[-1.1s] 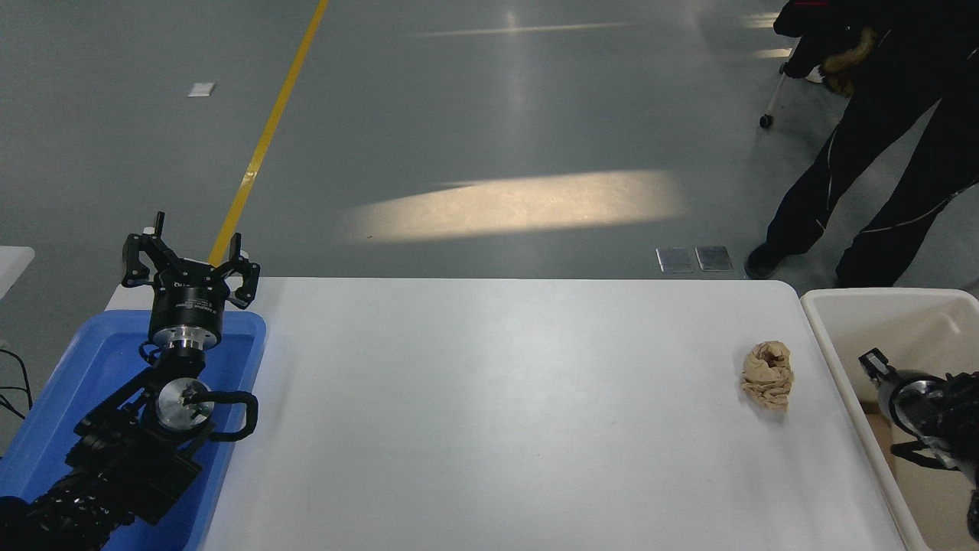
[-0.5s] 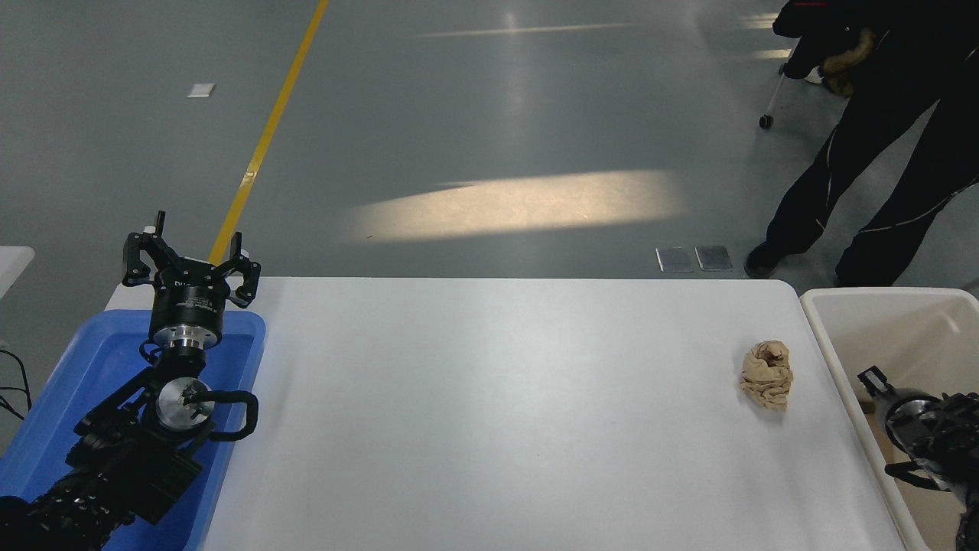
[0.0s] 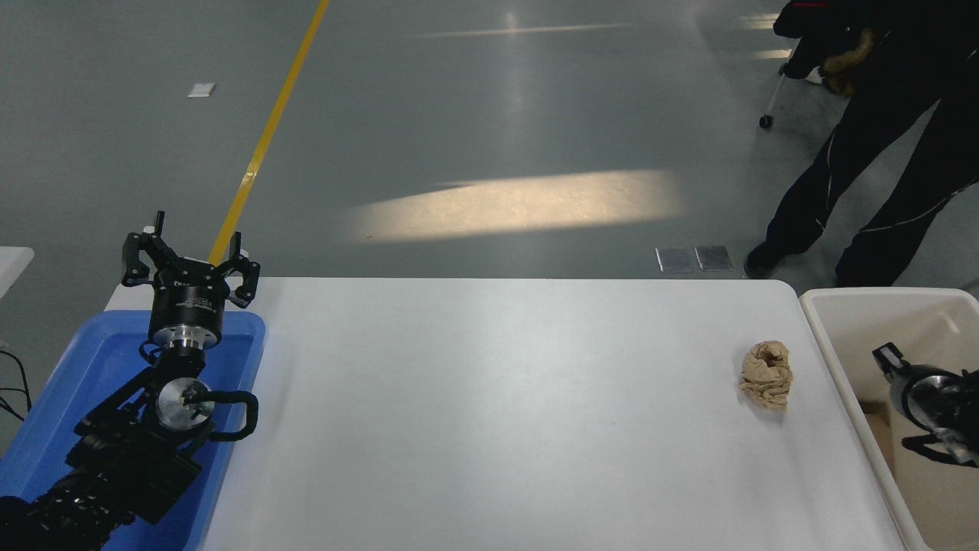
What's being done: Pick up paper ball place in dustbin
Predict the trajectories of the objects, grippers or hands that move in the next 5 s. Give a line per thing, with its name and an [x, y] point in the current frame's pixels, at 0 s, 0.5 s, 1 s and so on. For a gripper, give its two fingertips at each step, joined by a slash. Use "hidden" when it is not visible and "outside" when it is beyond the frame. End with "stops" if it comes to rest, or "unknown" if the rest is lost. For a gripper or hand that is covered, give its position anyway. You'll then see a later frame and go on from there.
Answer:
crumpled brown paper ball: [766, 375] [766, 375] [766, 375] [766, 375] [766, 375] [766, 375] [766, 375] [761, 372] [758, 360] [763, 336] [740, 278]
robot's right gripper: [882, 353]/[914, 397] [838, 271]/[883, 321] [725, 257]/[791, 303] [636, 250]/[720, 291] [715, 269]/[785, 309] [761, 335]/[819, 373] [762, 348]/[814, 386] [739, 356]/[772, 378] [752, 372]/[752, 372] [773, 340]/[773, 340] [741, 275]/[741, 275]

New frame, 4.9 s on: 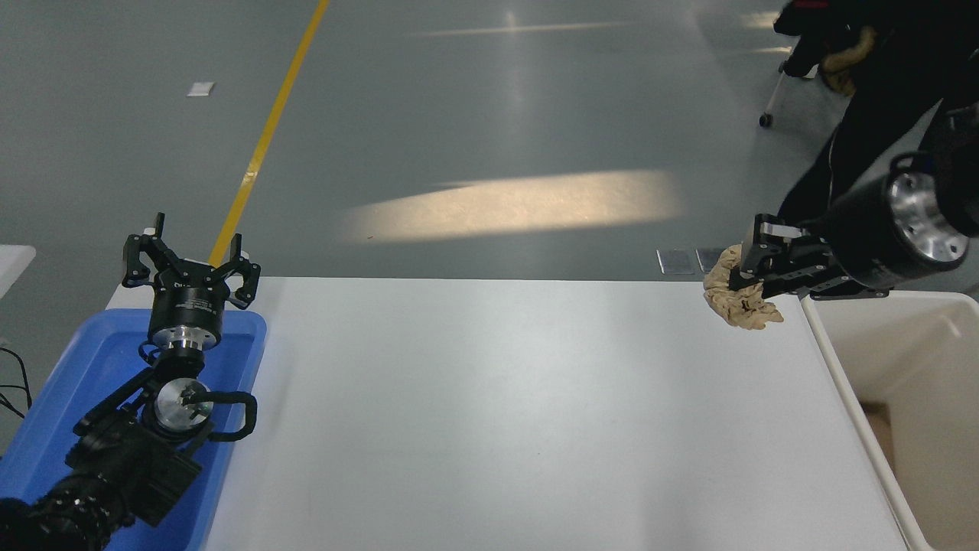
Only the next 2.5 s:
crumpled brown paper ball: [740, 288] [740, 241] [841, 301] [922, 377] [921, 429] hidden
robot's right gripper: [744, 288]/[744, 288] [750, 243]/[750, 243] [864, 291]/[864, 291] [936, 372]/[936, 372] [916, 400]/[967, 452] [900, 381]/[946, 434]

